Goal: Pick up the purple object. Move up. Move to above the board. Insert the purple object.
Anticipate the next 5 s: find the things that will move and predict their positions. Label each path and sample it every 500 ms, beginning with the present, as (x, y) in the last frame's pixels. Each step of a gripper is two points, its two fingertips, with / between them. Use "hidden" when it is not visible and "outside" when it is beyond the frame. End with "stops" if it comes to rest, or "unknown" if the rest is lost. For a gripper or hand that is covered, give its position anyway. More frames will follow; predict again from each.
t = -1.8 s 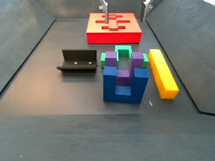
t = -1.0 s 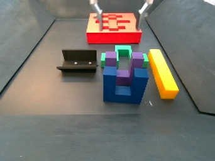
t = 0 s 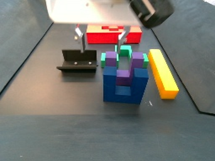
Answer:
purple U-shaped block: (124, 69) (124, 69) (124, 69) (124, 69) (125, 69) (126, 69) (125, 69) (125, 69) (127, 70) (126, 70) (126, 64)
gripper: (83, 50)/(115, 52) (85, 53)/(116, 55) (92, 56)/(123, 58) (94, 62)/(123, 63) (95, 64)/(125, 65) (97, 63)/(125, 65) (97, 63)/(125, 64) (105, 63)/(118, 64) (107, 64)/(120, 65) (106, 64)/(119, 65) (104, 61)/(118, 61)

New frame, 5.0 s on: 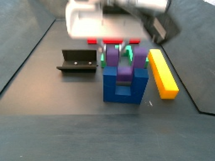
purple U-shaped block: (126, 64) (132, 31) (135, 6) hidden hidden hidden hidden hidden hidden (112, 1) (111, 2)
gripper: (104, 61)/(118, 61) (105, 29)/(121, 29) outside outside outside outside outside outside outside outside outside

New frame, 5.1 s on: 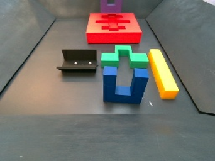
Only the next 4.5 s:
purple U-shaped block: (111, 2) (110, 5) (112, 4) (113, 5) (113, 6) (113, 6) (113, 6) (112, 6) (112, 8) (112, 9)
gripper: outside outside outside outside (102, 0)/(109, 0) (101, 1)/(108, 1) (99, 1)/(107, 1) (99, 1)/(107, 1) (100, 1)/(108, 1) (100, 6)/(108, 6)

